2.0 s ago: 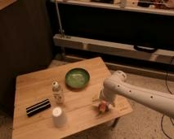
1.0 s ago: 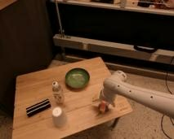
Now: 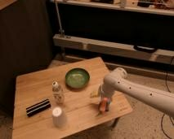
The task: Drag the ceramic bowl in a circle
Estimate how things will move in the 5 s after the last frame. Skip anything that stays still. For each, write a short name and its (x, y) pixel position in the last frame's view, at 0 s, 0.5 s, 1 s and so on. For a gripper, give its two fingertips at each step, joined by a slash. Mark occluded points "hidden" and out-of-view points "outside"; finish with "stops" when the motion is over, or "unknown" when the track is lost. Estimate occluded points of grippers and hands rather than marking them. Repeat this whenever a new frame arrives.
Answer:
green ceramic bowl: (77, 78) (77, 78) (77, 78) (77, 78) (77, 78) (77, 78) (77, 78) (77, 78) (75, 78) (74, 79) (73, 79)
robot's right gripper: (109, 100)/(91, 97) (94, 85)/(77, 85) (87, 76)/(71, 75) (94, 71)/(79, 68) (98, 75)/(85, 69) (97, 78)/(83, 74) (94, 80)/(80, 76) (90, 80)/(79, 76) (86, 80)/(82, 78) (88, 81)/(79, 79) (86, 81)/(78, 79)

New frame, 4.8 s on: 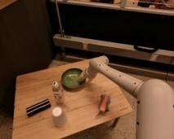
green ceramic bowl: (73, 79) (73, 79) (78, 77) (88, 79) (89, 87) (77, 98) (71, 89) (71, 79) (80, 75) (92, 74) (93, 83)
clear plastic bottle: (58, 93) (58, 93) (58, 93) (58, 93) (58, 93) (58, 93) (51, 91) (49, 90) stops
robot's right gripper: (88, 81)/(77, 78) (84, 81)/(82, 80) (88, 79)/(87, 78) (99, 81)/(99, 81) (99, 91)/(98, 91) (90, 96)/(89, 96) (80, 87)/(79, 87) (81, 77)/(80, 77) (91, 73)/(90, 73) (103, 77)/(102, 77) (104, 83)/(103, 83)

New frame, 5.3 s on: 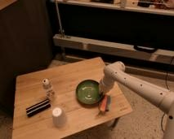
green ceramic bowl: (89, 92) (80, 97) (74, 88) (67, 80) (74, 71) (90, 71) (94, 80) (87, 89) (80, 98) (69, 90) (69, 79)
clear plastic bottle: (49, 90) (49, 90) (46, 90) (44, 90) stops
robot's right gripper: (101, 92)/(100, 92) (92, 95)/(91, 95) (78, 88)/(77, 88) (79, 77)/(78, 77) (86, 72)/(86, 72) (100, 73)/(99, 73) (105, 82)/(104, 82) (103, 94)/(102, 94) (91, 97)/(90, 97) (77, 89)/(76, 89) (80, 78)/(79, 78)

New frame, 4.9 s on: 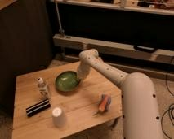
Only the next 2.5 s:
green ceramic bowl: (68, 81) (75, 71) (85, 71) (95, 75) (93, 88) (86, 99)
robot's right gripper: (79, 80)/(78, 80) (85, 70)/(84, 70) (96, 73)/(95, 73) (107, 77)/(106, 77) (105, 91)/(104, 91) (95, 98)/(94, 98)

